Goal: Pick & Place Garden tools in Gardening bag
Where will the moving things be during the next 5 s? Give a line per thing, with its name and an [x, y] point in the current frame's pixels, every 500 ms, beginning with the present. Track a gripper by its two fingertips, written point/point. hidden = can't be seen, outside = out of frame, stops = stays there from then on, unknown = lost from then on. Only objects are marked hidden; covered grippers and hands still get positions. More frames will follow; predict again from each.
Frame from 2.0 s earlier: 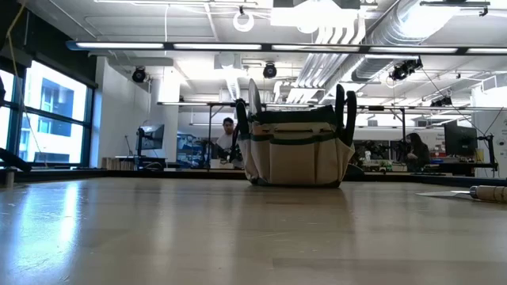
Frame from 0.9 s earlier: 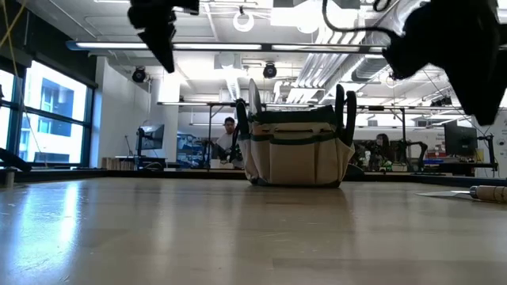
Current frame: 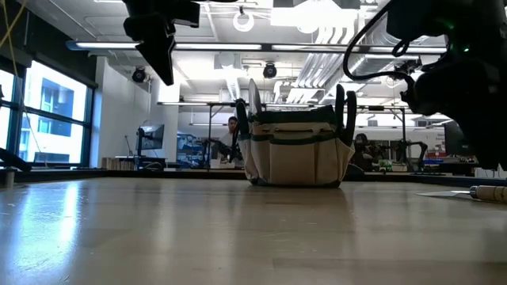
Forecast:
wide trowel with wooden handle: [481, 193] [481, 193] [481, 193] [466, 183] [450, 173] [414, 145] [338, 90] [319, 85] [315, 90] [307, 95] [300, 107]
robot's left gripper: [172, 85]/[171, 85] [176, 84]/[175, 84] [175, 83]/[174, 84] [175, 83]/[174, 84] [166, 86]/[165, 86] [167, 85]/[165, 85] [177, 93]/[172, 88] [174, 104]/[166, 96] [163, 99]/[154, 89] [144, 122]/[135, 112] [136, 123]/[126, 112]
robot's right gripper: [491, 170]/outside [498, 190]/outside [505, 212]/outside outside outside [426, 159]/[429, 162] [313, 63]/[316, 66] [317, 95]/[321, 96] [316, 99]/[320, 99] [307, 99]/[311, 100] [300, 118]/[303, 118]

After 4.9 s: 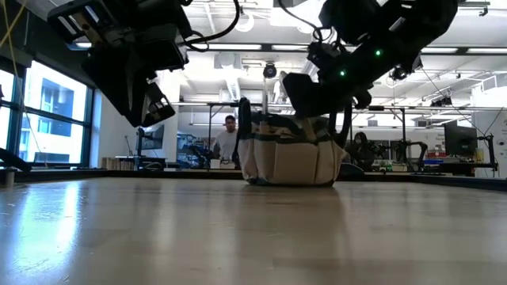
wide trowel with wooden handle: [299, 108] [301, 106] [312, 103] [313, 101] [308, 95] [297, 68] [285, 41] [300, 24] [322, 17] [372, 59] [368, 102]
robot's left gripper: [136, 123]/[126, 112] [136, 122]/[126, 112] [135, 123]/[125, 112] [136, 123]/[126, 112] [135, 122]/[126, 111] [135, 122]/[125, 111] [135, 124]/[126, 113] [205, 103]/[204, 104] [229, 93]/[230, 93] [243, 123]/[244, 121] [257, 127]/[258, 123]
robot's right gripper: [298, 117]/[302, 117] [301, 114]/[305, 114] [313, 107]/[316, 107] [315, 109]/[319, 109] [311, 109]/[314, 109] [295, 76]/[298, 77] [284, 52]/[287, 54] [299, 50]/[301, 51] [312, 2]/[311, 8] [365, 57]/[366, 64] [364, 100]/[367, 105]

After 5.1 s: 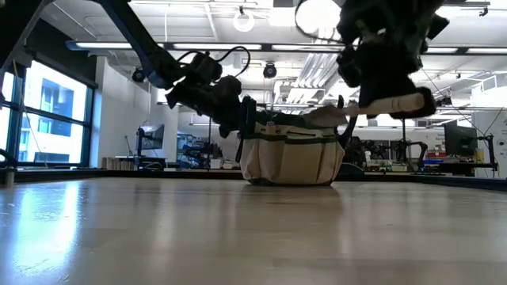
canvas gardening bag: [292, 147] [289, 146] [276, 146] [270, 145] stops
wide trowel with wooden handle: [364, 109] [363, 141] [329, 120] [332, 106] [337, 112] [353, 89] [360, 65] [315, 50] [292, 35] hidden hidden
robot's left gripper: [259, 127]/[259, 123] [267, 127]/[266, 121] [263, 125]/[263, 117] [258, 129]/[257, 120] [243, 120]/[243, 113] [235, 105]/[235, 98] [201, 81]/[202, 76] [163, 65]/[163, 59] [192, 47]/[189, 39] outside outside
robot's right gripper: [361, 108]/[365, 114] [364, 140]/[368, 144] [335, 120]/[338, 123] [329, 108]/[332, 111] [339, 115]/[341, 117] [358, 112]/[361, 113] [367, 67]/[367, 67] [318, 61]/[317, 61] [303, 51]/[303, 51] outside outside

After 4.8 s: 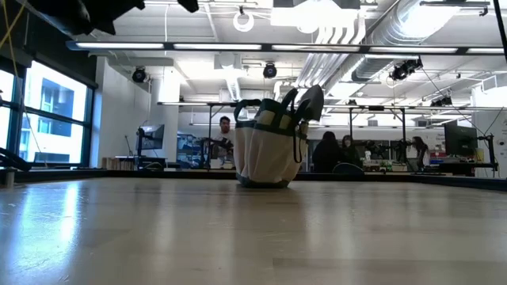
robot's left gripper: outside outside outside outside outside outside outside outside outside outside [174, 15]/[173, 12]

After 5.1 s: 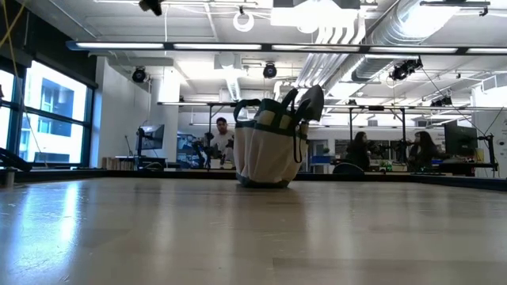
wide trowel with wooden handle: hidden [223, 12] [225, 18] [228, 27] [231, 36] [242, 61] [251, 83] [251, 99] [252, 112] [256, 111] [252, 110]
robot's left gripper: [162, 17]/[160, 15] [195, 40]/[192, 38] [218, 26]/[217, 23] [244, 57]/[243, 53] [245, 71]/[243, 67] [259, 110]/[259, 108] [261, 114]/[261, 112] [257, 129]/[258, 127] [257, 132]/[258, 124] [251, 112]/[252, 102] [244, 114]/[246, 105]

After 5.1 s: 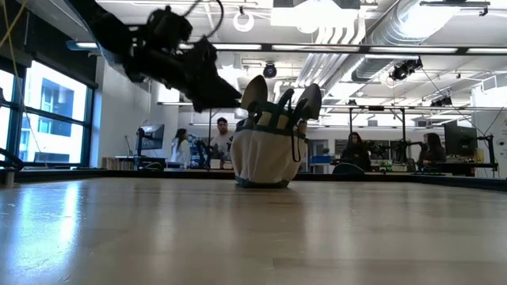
narrow garden tool with wooden handle: hidden hidden hidden hidden hidden hidden hidden [412, 108] [332, 45] [276, 11] [258, 10]
robot's left gripper: [241, 107]/[242, 98] [197, 59]/[195, 47] [187, 39]/[181, 25] [182, 61]/[175, 48] [183, 61]/[176, 48] [182, 61]/[176, 47] [182, 61]/[176, 47] [190, 51]/[183, 36] [205, 24]/[198, 10] [237, 2]/outside outside
robot's right gripper: outside outside outside/[422, 10] outside outside outside outside [388, 125]/[384, 126] [303, 29]/[302, 30] outside outside

